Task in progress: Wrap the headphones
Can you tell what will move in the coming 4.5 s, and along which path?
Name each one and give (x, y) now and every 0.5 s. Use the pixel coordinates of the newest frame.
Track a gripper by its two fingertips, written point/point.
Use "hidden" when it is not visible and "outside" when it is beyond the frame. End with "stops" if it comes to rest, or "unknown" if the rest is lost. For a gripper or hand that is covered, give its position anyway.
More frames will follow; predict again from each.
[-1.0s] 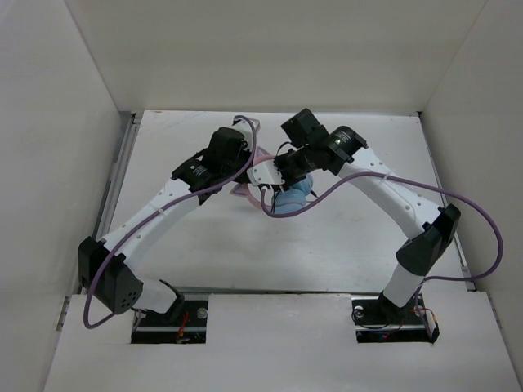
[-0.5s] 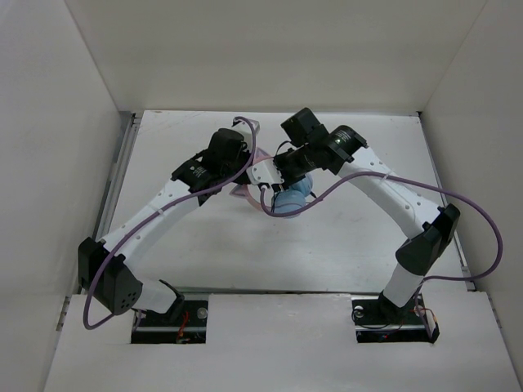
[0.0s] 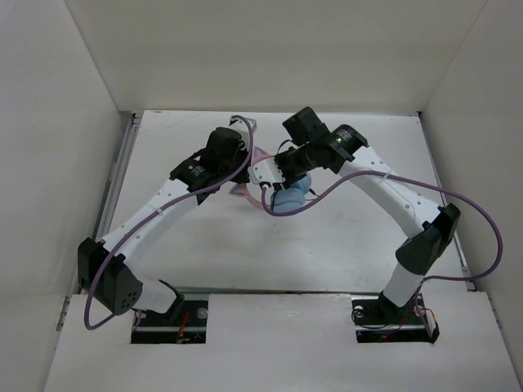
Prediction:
pink and blue cat-ear headphones: (273, 183) (273, 184) (268, 179) (268, 176) (277, 173) stops
robot's left gripper: (248, 169)/(250, 170) (248, 170)/(250, 171) (245, 171)/(248, 172) (242, 168)/(244, 168) (252, 168)/(254, 168) (256, 169)/(264, 168) (246, 163)/(265, 161) (166, 119)/(200, 122) (121, 188)/(154, 179) (110, 204)/(144, 193)
robot's right gripper: (277, 180)/(272, 170) (275, 183)/(269, 173) (271, 170)/(267, 159) (299, 106)/(313, 86) (344, 100)/(366, 85) (363, 110)/(387, 96) (380, 115)/(405, 103) (424, 164)/(445, 163) (422, 198)/(454, 207) (436, 202)/(472, 213)

